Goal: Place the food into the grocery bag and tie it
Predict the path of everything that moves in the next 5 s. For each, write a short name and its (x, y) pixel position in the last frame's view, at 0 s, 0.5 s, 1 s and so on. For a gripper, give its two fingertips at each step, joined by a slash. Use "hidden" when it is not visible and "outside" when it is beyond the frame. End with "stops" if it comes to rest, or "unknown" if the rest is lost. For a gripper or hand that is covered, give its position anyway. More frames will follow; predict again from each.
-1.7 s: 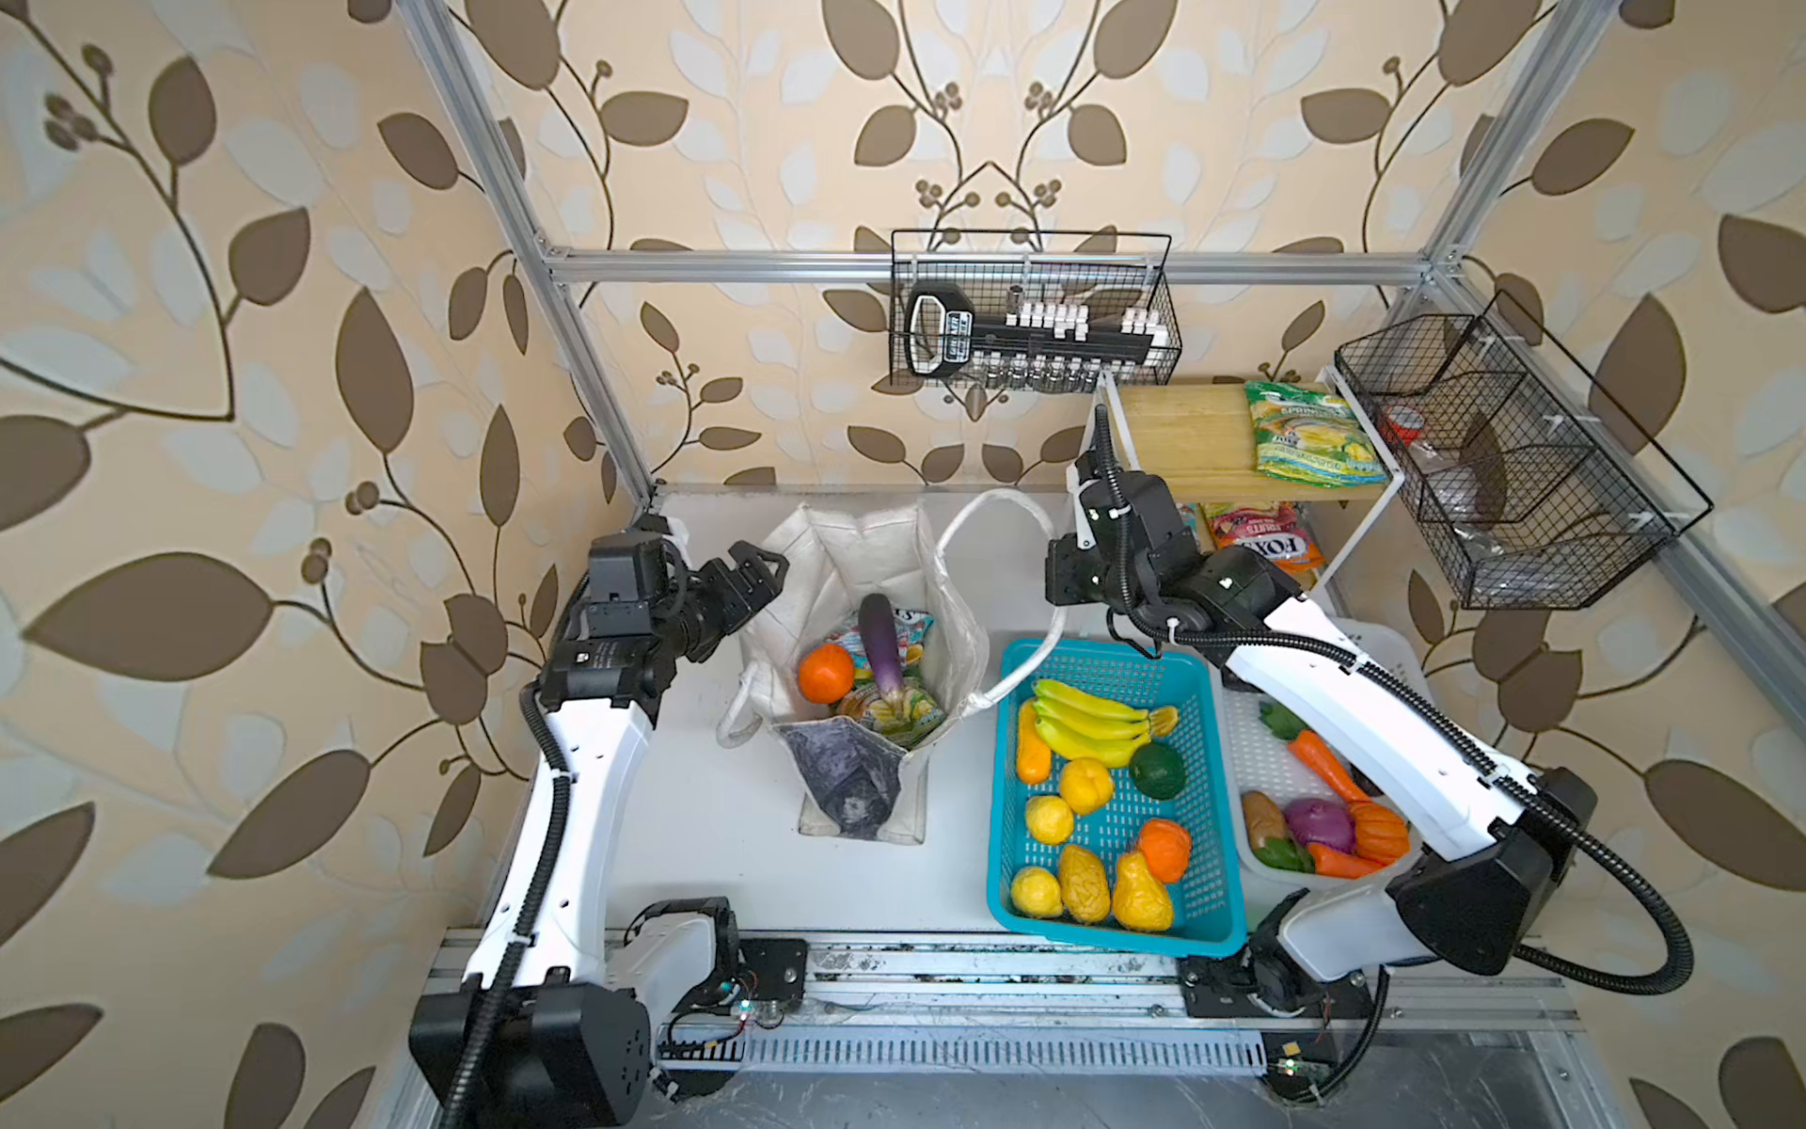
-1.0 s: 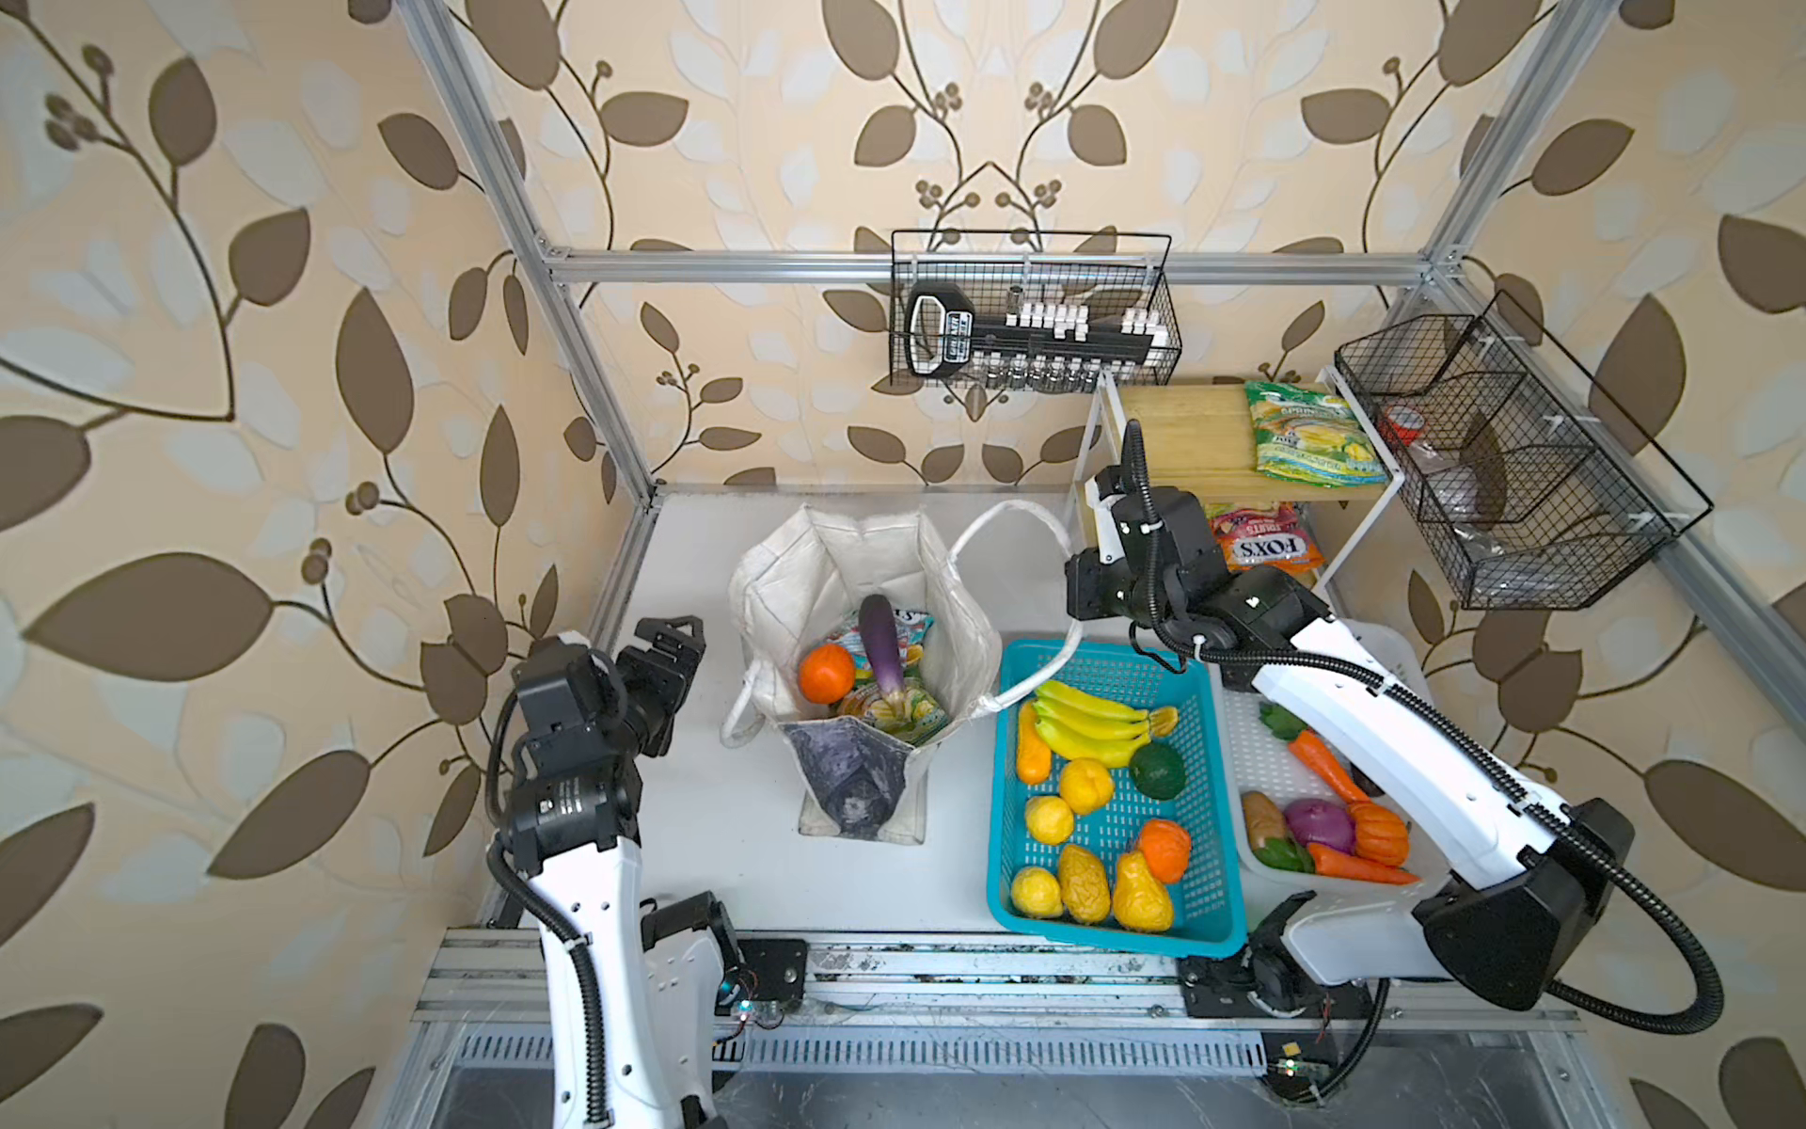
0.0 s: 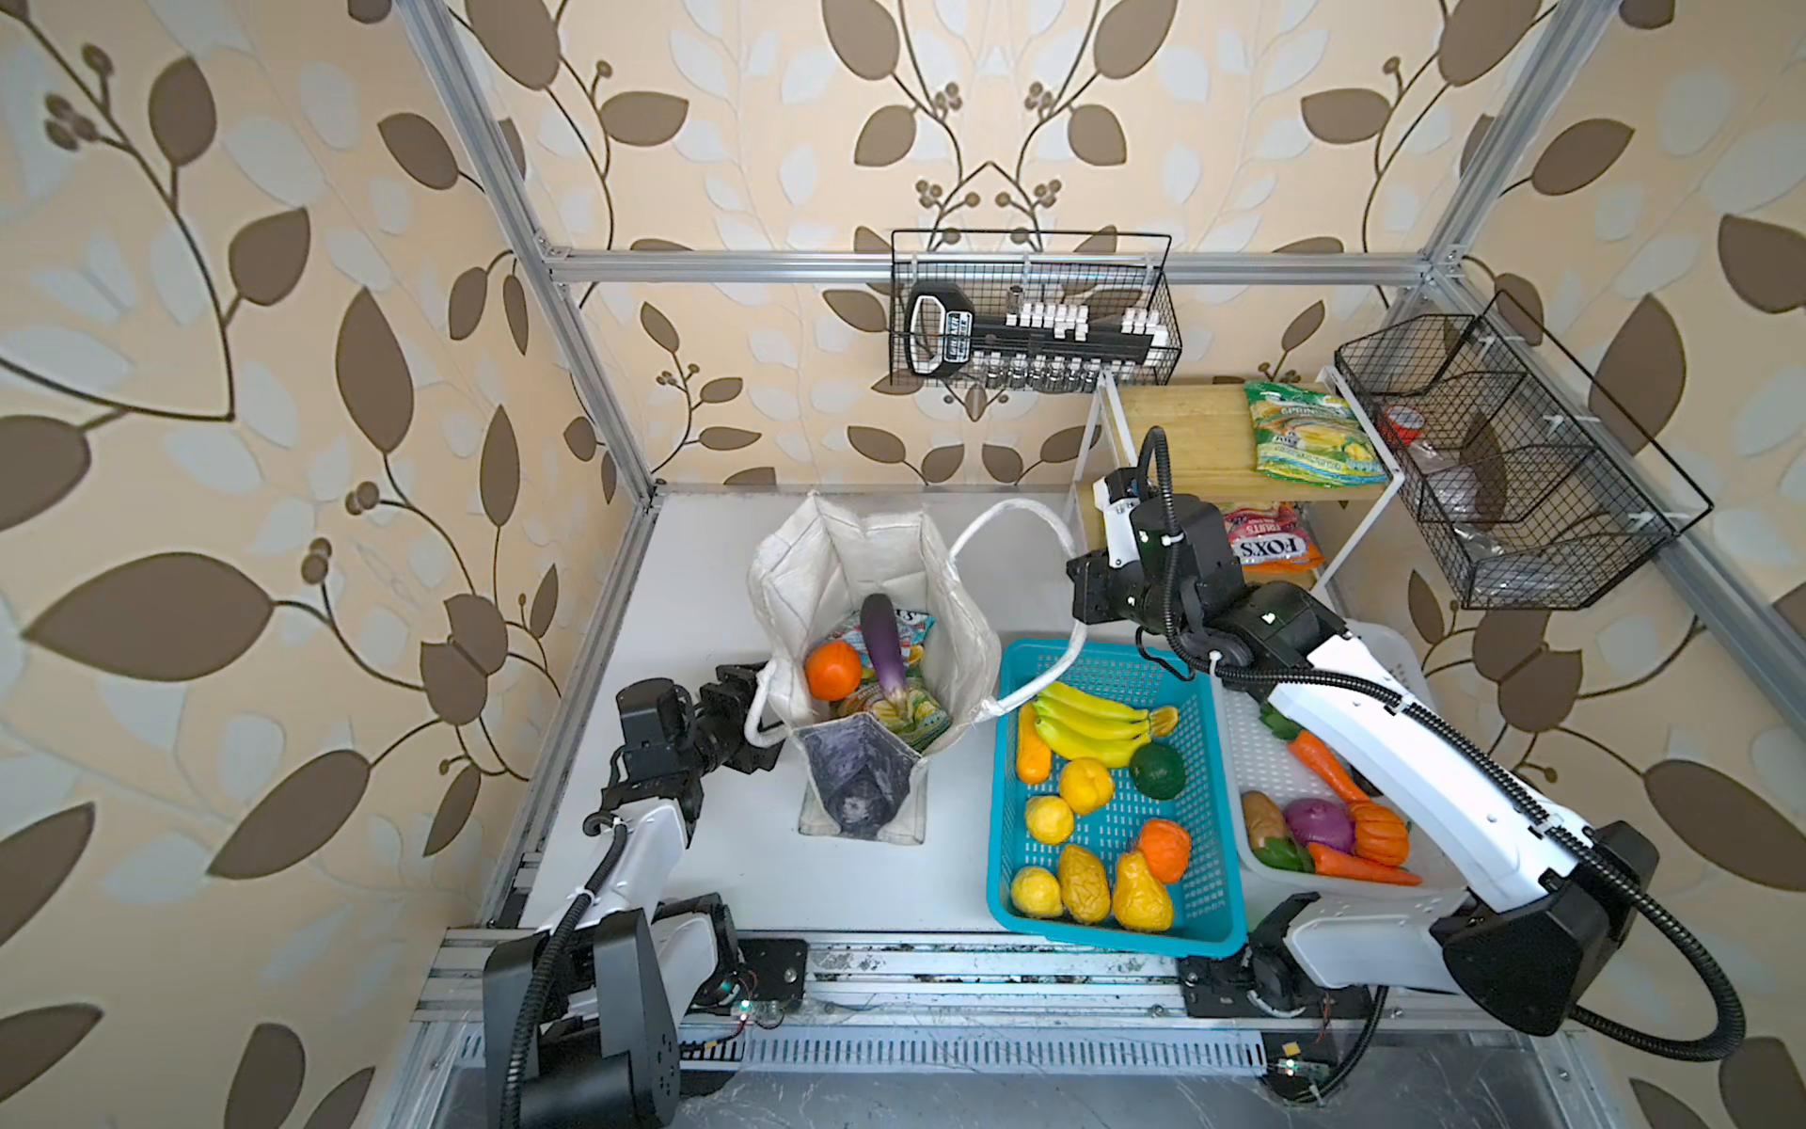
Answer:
white canvas tote bag: (875, 658) (870, 660) (870, 660) (881, 661) (882, 667) (870, 675) (869, 682) (874, 689) stops
left gripper: (782, 748)/(768, 666) (779, 738)/(758, 666) (747, 683)/(741, 675) (701, 605)/(696, 597) (801, 546)/(795, 538) (833, 571)/(827, 562) (862, 566)/(857, 558) (890, 547)/(885, 539) (923, 531)/(916, 521) (957, 539)/(946, 510) (955, 554)/(944, 523)
right gripper: (1072, 576)/(1072, 564) (1070, 578)/(1070, 567) (1068, 578)/(1068, 567) (1046, 575)/(1046, 564) (946, 562)/(948, 554) (865, 608)/(868, 600) (846, 630)/(849, 622) (859, 640)/(861, 632) (875, 648)/(878, 639) (881, 628)/(884, 619) (902, 615)/(904, 604)

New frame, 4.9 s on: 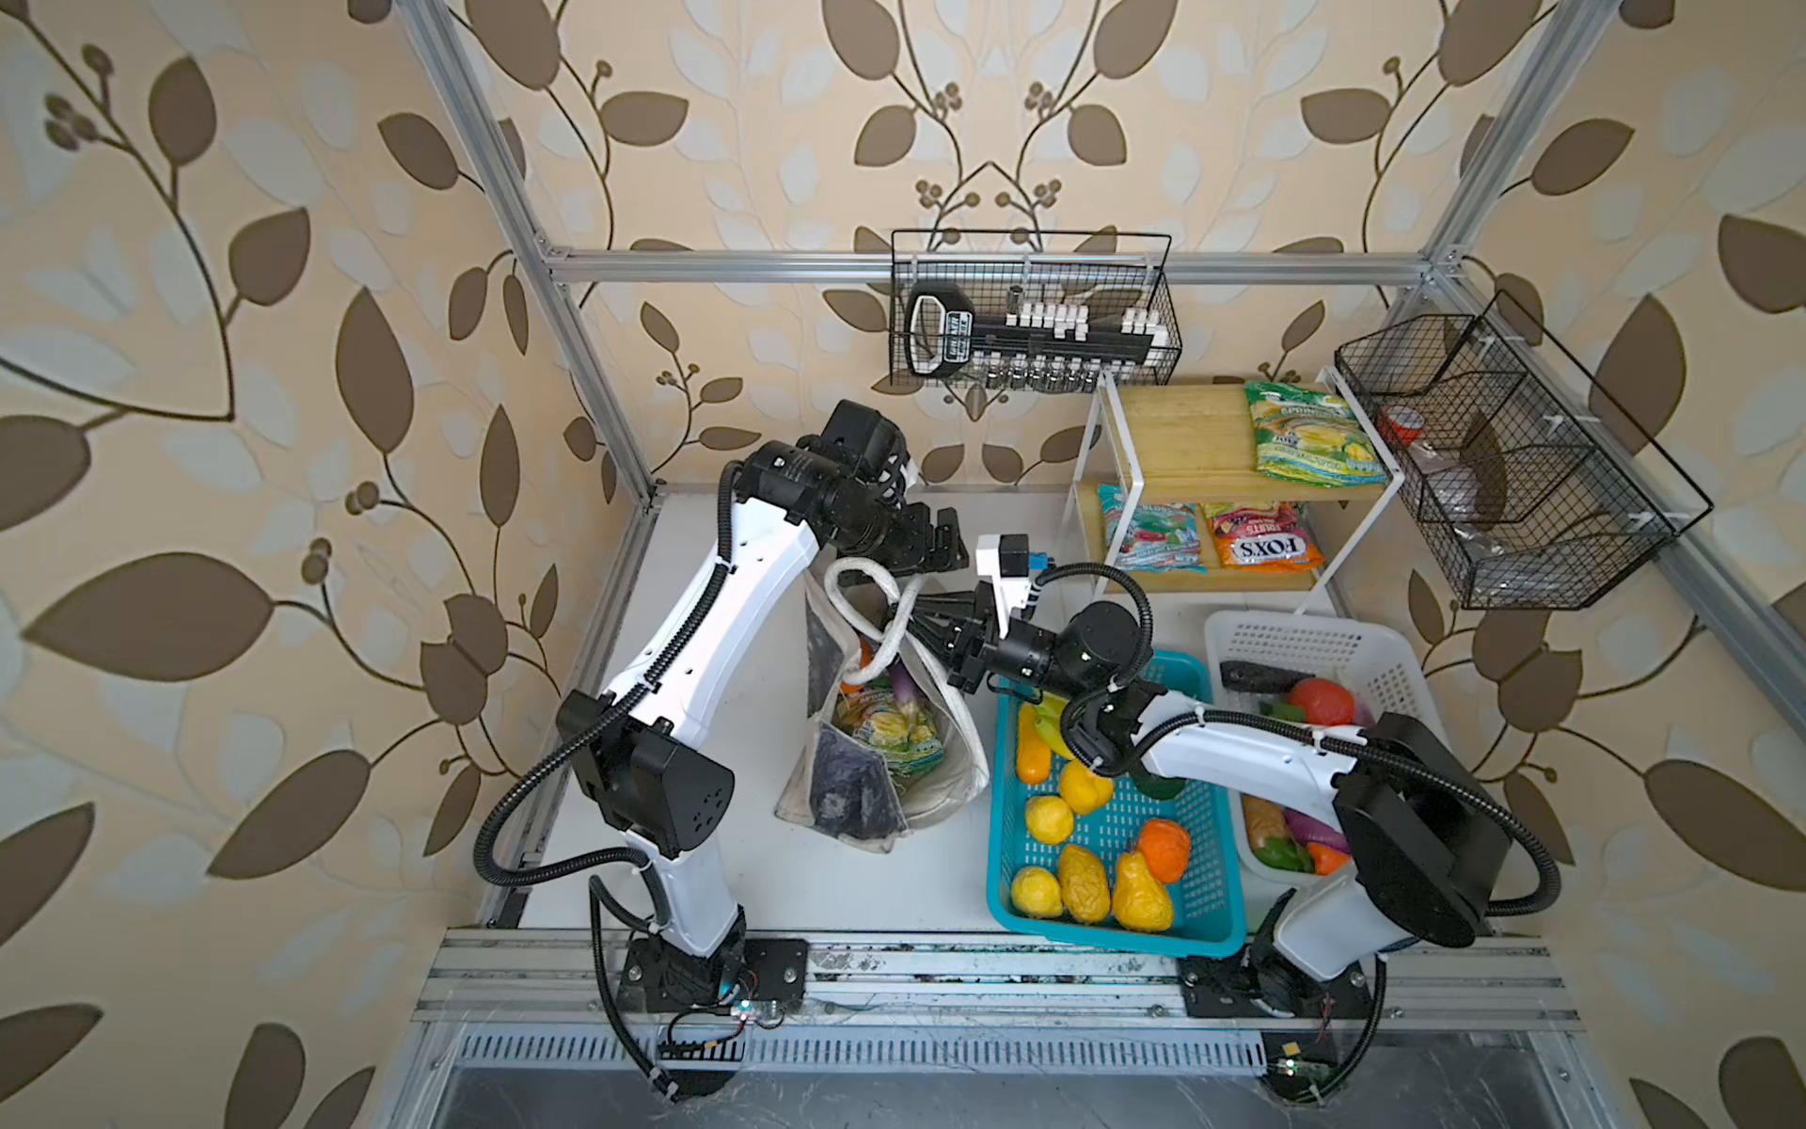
left gripper: (962, 556)/(951, 525) (908, 544)/(900, 507) (855, 537)/(848, 497) (857, 587)/(851, 557) (870, 598)/(864, 577) (876, 589)/(871, 570) (875, 562)/(869, 550) (867, 548)/(861, 537) (863, 553)/(858, 542) (845, 566)/(839, 555) (844, 567)/(838, 556)
right gripper: (903, 615)/(906, 604) (892, 615)/(895, 604) (883, 615)/(886, 604) (883, 620)/(886, 608) (885, 619)/(888, 610) (893, 611)/(896, 603) (903, 598)/(906, 590) (937, 596)/(980, 553) (959, 629)/(1010, 579) (922, 674)/(920, 600) (873, 680)/(864, 609)

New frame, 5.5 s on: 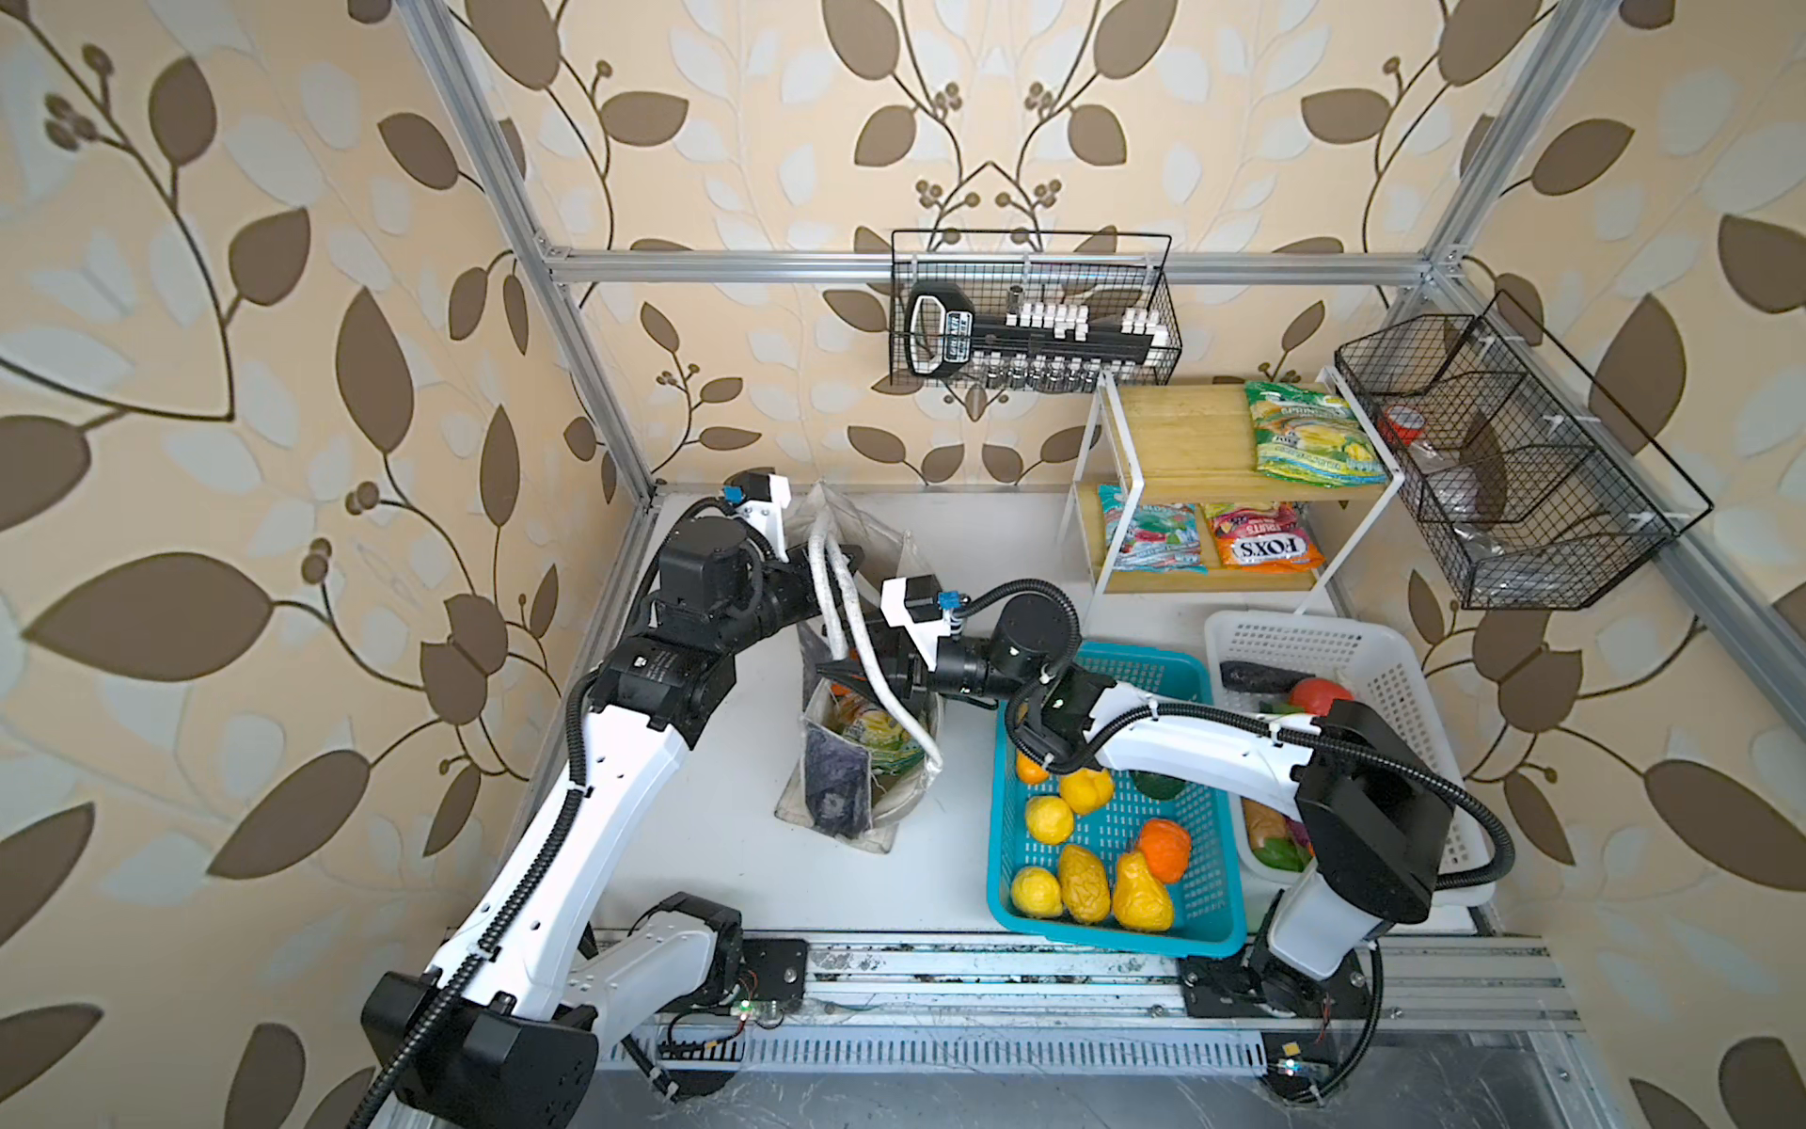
left gripper: (841, 567)/(835, 556) (822, 574)/(814, 565) (800, 575)/(793, 567) (778, 574)/(771, 566) (755, 573)/(749, 565) (731, 525)/(725, 517) (734, 590)/(728, 581) (722, 581)/(717, 573) (725, 581)/(720, 573) (717, 581)/(711, 573) (700, 584)/(677, 570)
right gripper: (818, 669)/(838, 627) (868, 645)/(873, 631) (912, 633)/(915, 625) (955, 624)/(958, 615) (999, 614)/(1002, 606) (982, 590)/(985, 581) (993, 598)/(996, 590) (979, 559)/(982, 550) (979, 576)/(982, 567) (979, 584)/(982, 576) (990, 579)/(1016, 567)

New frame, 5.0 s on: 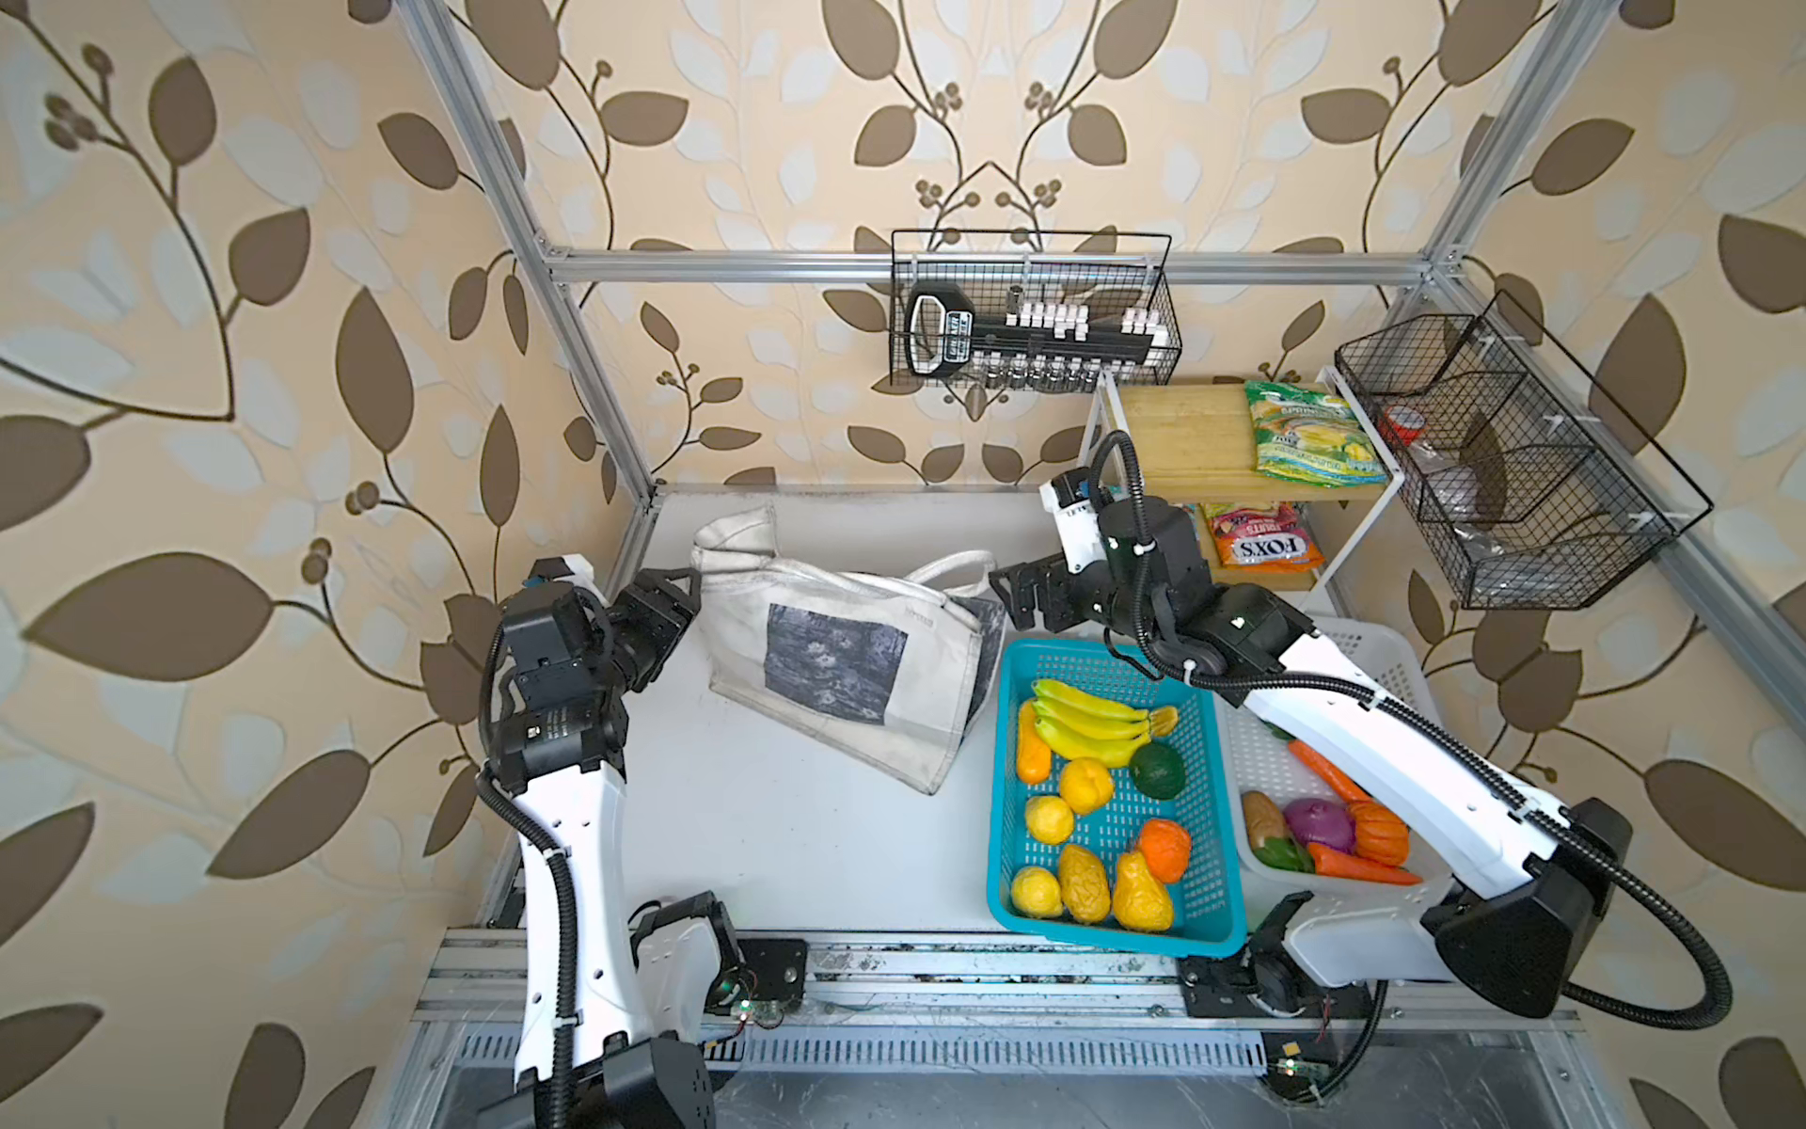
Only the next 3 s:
left gripper: (700, 584)/(677, 570) (720, 611)/(676, 606) (795, 690)/(783, 658) (803, 706)/(795, 669) (790, 692)/(779, 655) (794, 692)/(786, 656) (801, 697)/(799, 660)
right gripper: (990, 579)/(1016, 567) (1085, 612)/(1121, 604) (1164, 695)/(1179, 658) (1184, 714)/(1198, 671) (1183, 698)/(1202, 654) (1180, 691)/(1198, 645) (1177, 686)/(1194, 641)

